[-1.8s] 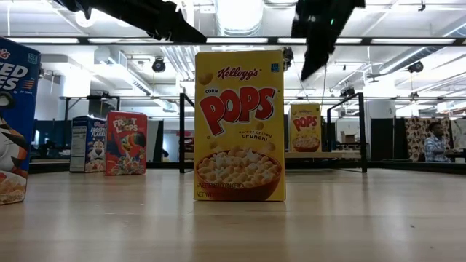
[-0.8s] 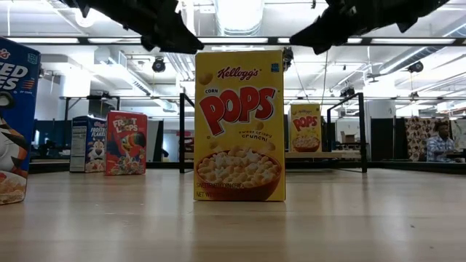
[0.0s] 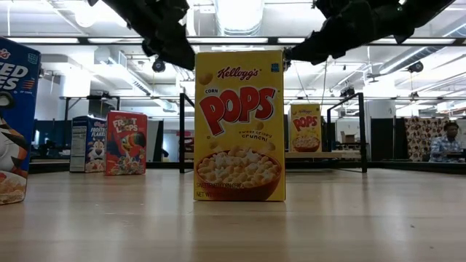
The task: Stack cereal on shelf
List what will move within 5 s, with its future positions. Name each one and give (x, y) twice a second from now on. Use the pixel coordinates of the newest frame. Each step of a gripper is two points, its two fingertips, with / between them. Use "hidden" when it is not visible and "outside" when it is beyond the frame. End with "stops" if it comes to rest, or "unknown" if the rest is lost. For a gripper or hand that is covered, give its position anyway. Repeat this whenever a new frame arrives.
robot's left gripper: (193, 69)/(199, 65) (186, 75)/(193, 71) (182, 79)/(189, 74) (171, 88)/(179, 83) (170, 89)/(178, 84) (158, 97)/(169, 89) (140, 99)/(152, 89) (119, 92)/(128, 91) (119, 96)/(126, 97) (119, 102)/(127, 104) (121, 115)/(131, 118)
robot's right gripper: (293, 51)/(287, 55) (298, 34)/(298, 34) (310, 18)/(309, 19) (306, 26)/(304, 24) (303, 19)/(302, 19) stops

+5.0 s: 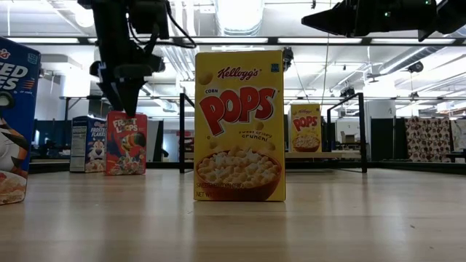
red Froot Loops cereal box: (126, 143) (126, 143) (125, 141) (171, 95) (202, 63) hidden hidden hidden hidden hidden hidden
robot's left gripper: (121, 115)/(131, 118) (120, 124)/(128, 126) (122, 123)/(127, 125) (147, 81)/(148, 77) (214, 58)/(213, 55) (228, 93)/(228, 94) (216, 105)/(216, 106) (217, 106)/(216, 106) (214, 107)/(214, 107) (213, 112)/(213, 112) (218, 110)/(217, 111)
robot's right gripper: (303, 21)/(302, 22) (303, 21)/(302, 22) (303, 21)/(302, 22) (303, 23)/(302, 24) (318, 24)/(314, 27) (334, 30)/(328, 36) stops

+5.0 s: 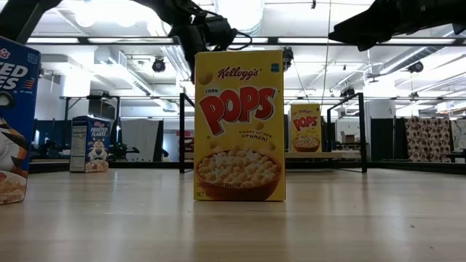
robot's left gripper: (218, 110)/(217, 111) (221, 109)/(221, 110) (219, 93)/(219, 94) (232, 65)/(228, 60) (208, 49)/(205, 44) (161, 67)/(166, 67) (104, 98)/(114, 102) (94, 108)/(107, 108) (86, 111)/(102, 113) (81, 128)/(97, 131) (83, 129)/(95, 131)
robot's right gripper: (334, 30)/(328, 37) (334, 30)/(328, 37) (334, 30)/(328, 37) (331, 27)/(326, 36) (314, 6)/(307, 21) (286, 7)/(283, 24) (284, 10)/(280, 25) (296, 19)/(289, 31) (305, 27)/(296, 38) stops

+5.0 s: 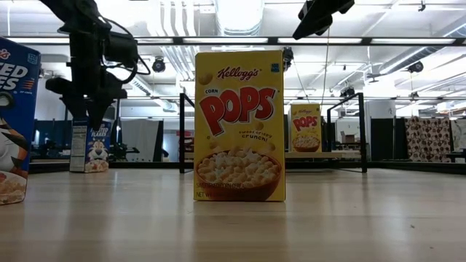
blue Frosted Flakes cereal box: (90, 144) (105, 121) (170, 54) (223, 59) hidden hidden hidden hidden hidden hidden hidden
robot's left gripper: (83, 129)/(95, 131) (105, 104)/(115, 103) (164, 36)/(170, 29) (218, 42)/(221, 38) (260, 63)/(260, 62) (266, 89)/(267, 87) (266, 103)/(268, 102) (266, 112)/(268, 111) (261, 113)/(263, 113) (260, 114)/(263, 114) (255, 96)/(257, 94)
robot's right gripper: (305, 27)/(296, 38) (323, 21)/(314, 33) (327, 18)/(317, 31) (332, 9)/(322, 22) (337, 5)/(326, 19) (338, 4)/(326, 19) (338, 5)/(326, 19) (338, 6)/(327, 20) (338, 6)/(326, 20) (338, 6)/(327, 20) (323, 25)/(319, 37)

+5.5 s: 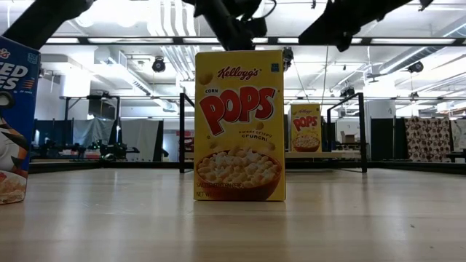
robot's left gripper: (257, 81)/(258, 79) (244, 72)/(247, 72) (222, 68)/(226, 68) (206, 63)/(210, 64) (206, 64)/(210, 65) (206, 63)/(210, 64) (206, 63)/(210, 64) (205, 66)/(209, 67) (204, 69)/(207, 70) stops
robot's right gripper: (299, 41)/(299, 43) (284, 63)/(284, 63) (268, 89)/(268, 89) (274, 98)/(274, 98) (276, 106)/(276, 106) (277, 105)/(277, 105) (273, 98)/(273, 98) (264, 95)/(264, 95) (257, 84)/(257, 84) (258, 95)/(259, 97) (258, 104)/(259, 105)

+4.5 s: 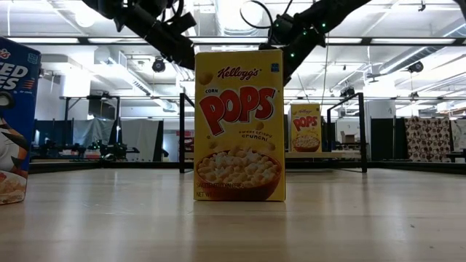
robot's right gripper: (258, 95)/(259, 97) (258, 104)/(259, 105) (260, 107)/(260, 109) (261, 110)/(263, 112) (261, 110)/(264, 113) (264, 112)/(265, 113) (266, 110)/(265, 111) (267, 109)/(266, 109) (267, 99)/(267, 100) (256, 89)/(258, 90) (253, 103)/(253, 103)

